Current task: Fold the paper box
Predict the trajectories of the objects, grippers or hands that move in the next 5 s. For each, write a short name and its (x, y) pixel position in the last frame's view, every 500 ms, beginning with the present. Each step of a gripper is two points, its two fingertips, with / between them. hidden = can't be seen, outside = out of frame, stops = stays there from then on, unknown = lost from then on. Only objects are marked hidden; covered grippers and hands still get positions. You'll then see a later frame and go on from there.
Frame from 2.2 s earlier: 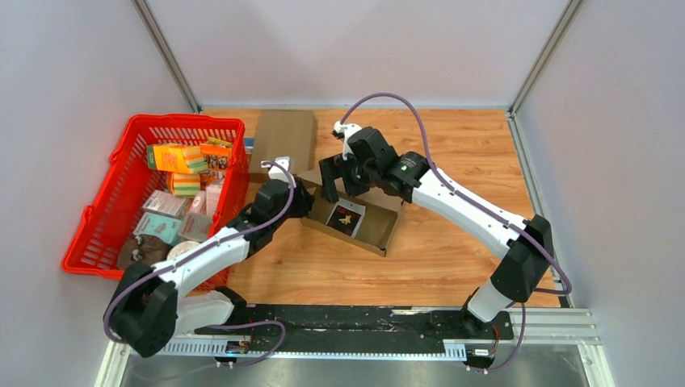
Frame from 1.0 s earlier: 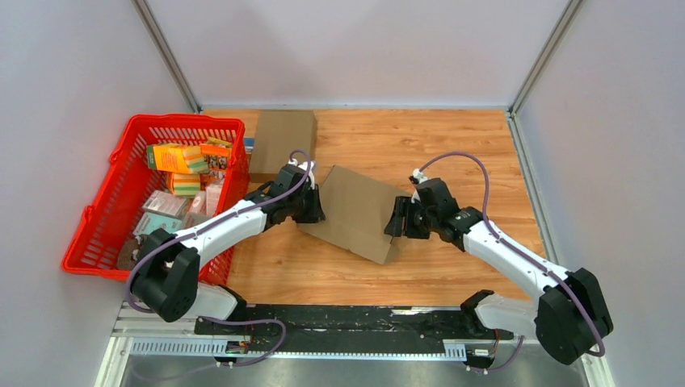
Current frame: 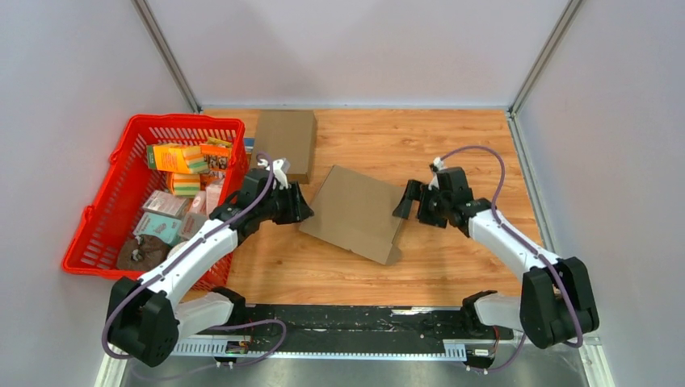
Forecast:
brown cardboard box: (355, 214) (358, 215) (357, 217) (356, 217) (357, 218) (359, 219) (364, 221) (376, 227) stops
robot's left gripper: (301, 213)/(312, 212) (299, 235)/(309, 233) (300, 227)/(311, 225) (300, 198)/(313, 196) (304, 192)/(318, 189) (316, 191)/(329, 187) (326, 194)/(338, 191) (340, 195)/(343, 194) (333, 198)/(343, 194) stops
robot's right gripper: (394, 214)/(419, 221) (397, 198)/(414, 203) (396, 212)/(418, 221) (399, 221)/(404, 224) (405, 223)/(407, 225) (409, 224)/(411, 226) (410, 225)/(412, 227) (420, 208)/(439, 221) (424, 225)/(435, 232) (423, 229)/(426, 232) (426, 230)/(428, 232)

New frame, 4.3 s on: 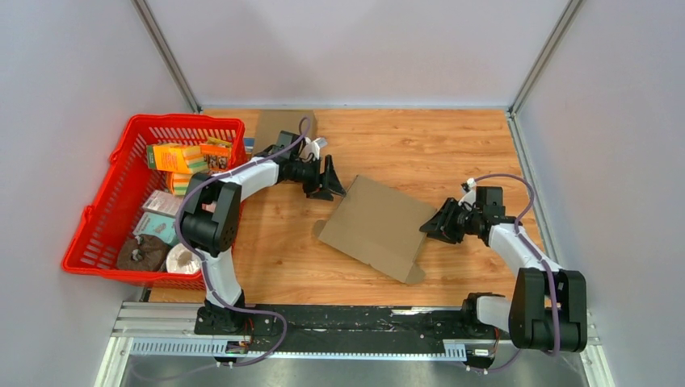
brown cardboard box: (378, 228) (379, 226) (381, 224) (382, 223) (383, 222) (384, 221) (385, 218) (387, 213) (391, 206) (397, 203) (405, 212)
robot's left gripper: (333, 198)/(345, 194) (333, 201)/(345, 197) (340, 202)/(351, 197) (347, 196)/(356, 192) (345, 207)/(357, 202) (340, 205)/(353, 201) (336, 192)/(348, 186) (347, 195)/(358, 188) (358, 178)/(363, 172) (363, 165)/(364, 163) (370, 183)/(371, 183)
robot's right gripper: (421, 229)/(426, 233) (425, 229)/(427, 232) (427, 230)/(429, 232) (430, 229)/(431, 231) (431, 228)/(432, 230) (433, 228)/(433, 230) (430, 227)/(431, 229) (431, 226)/(431, 228) (432, 226)/(432, 228) (429, 225)/(435, 236) (434, 212)/(450, 229)

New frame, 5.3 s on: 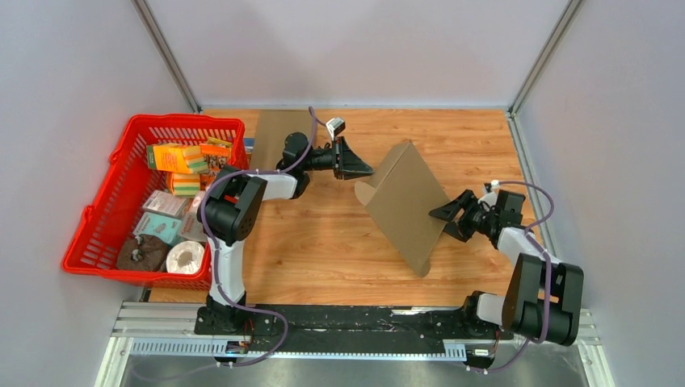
brown cardboard box: (405, 206) (388, 199) (389, 199) (390, 199) (392, 194) (392, 195) (410, 200) (435, 204) (440, 212) (435, 216) (411, 212)
robot's left gripper: (374, 172)/(374, 170) (371, 171)/(370, 169) (372, 171)/(372, 170) (372, 170)/(372, 169) (374, 172)/(374, 171) (375, 173)/(375, 172) (379, 182)/(379, 181) (387, 199)/(387, 198) (366, 202)/(373, 200) (366, 211)/(376, 207) (360, 217)/(370, 212)
robot's right gripper: (429, 212)/(438, 225) (403, 206)/(421, 217) (403, 202)/(426, 203) (365, 232)/(393, 214) (369, 211)/(405, 210) (360, 206)/(394, 211) (388, 226)/(424, 224) (376, 219)/(411, 212) (373, 246)/(403, 230) (463, 193)/(489, 211) (444, 212)/(464, 231)

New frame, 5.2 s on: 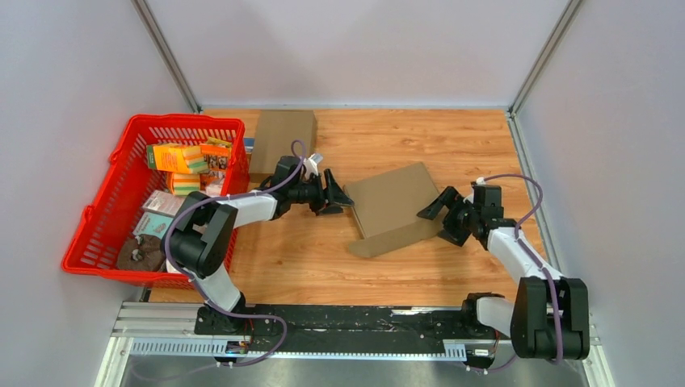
brown cardboard box: (397, 210) (402, 209) (394, 203) (388, 199) (390, 196) (391, 194) (392, 192) (391, 190) (383, 196) (377, 200) (375, 201)
robot's left gripper: (344, 210)/(354, 204) (343, 207)/(354, 202) (346, 178)/(358, 173) (324, 195)/(337, 189) (333, 192)/(345, 185) (344, 185)/(352, 177) (362, 190)/(368, 181) (357, 190)/(363, 179) (347, 201)/(353, 184) (340, 208)/(347, 191) (338, 214)/(344, 196)
robot's right gripper: (419, 213)/(438, 232) (430, 176)/(450, 188) (424, 200)/(432, 207) (427, 197)/(433, 203) (433, 199)/(435, 202) (437, 200)/(438, 203) (438, 200)/(439, 204) (435, 178)/(459, 191) (355, 231)/(375, 203) (358, 228)/(374, 199) (358, 226)/(371, 201)

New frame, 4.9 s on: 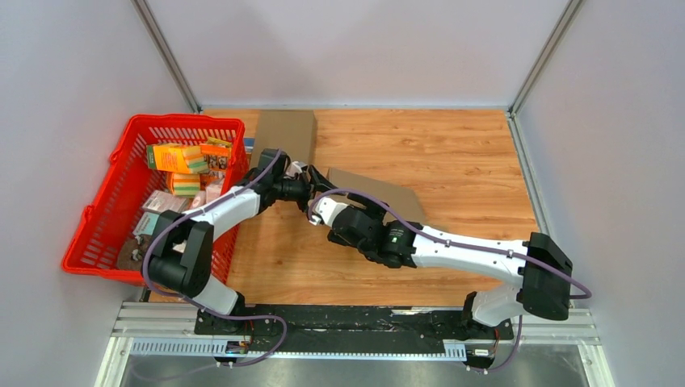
brown cardboard box: (375, 201) (374, 202) (372, 208) (387, 211) (394, 220) (387, 241) (385, 246) (385, 246) (383, 244) stops
robot's left gripper: (338, 213)/(345, 195) (337, 213)/(343, 195) (329, 218)/(334, 198) (307, 215)/(315, 196) (305, 195)/(314, 197) (299, 188)/(311, 200) (323, 193)/(330, 209) (331, 200)/(333, 204) stops
robot's right gripper: (358, 225)/(371, 200) (361, 223)/(369, 206) (357, 227)/(366, 209) (376, 226)/(387, 208) (377, 225)/(388, 207) (367, 242)/(376, 226) (366, 243)/(375, 227) (366, 243)/(375, 227) (364, 242)/(374, 226) (359, 239)/(371, 224) (357, 238)/(370, 224)

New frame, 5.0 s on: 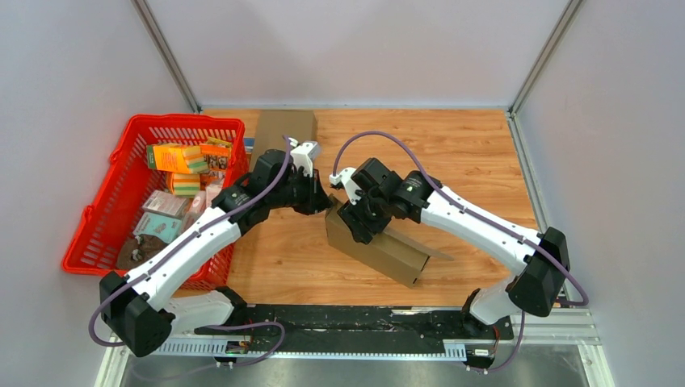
brown cardboard box: (379, 242) (378, 242) (378, 242) (376, 242) (374, 242) (372, 242) (371, 241) (369, 241) stops
robot's left gripper: (333, 204)/(333, 204) (333, 205)/(333, 205) (327, 205)/(330, 206) (323, 206)/(327, 207) (325, 208)/(325, 208) (326, 210)/(326, 210) (322, 211)/(322, 211) (319, 212)/(319, 212) stops
robot's right gripper: (357, 238)/(370, 223) (356, 238)/(369, 224) (354, 238)/(367, 223) (353, 236)/(365, 222) (351, 237)/(364, 221) (350, 238)/(364, 221) (353, 239)/(376, 218) (409, 250)/(436, 242) (425, 250)/(429, 249) (417, 244)/(417, 244) (415, 244)/(415, 244)

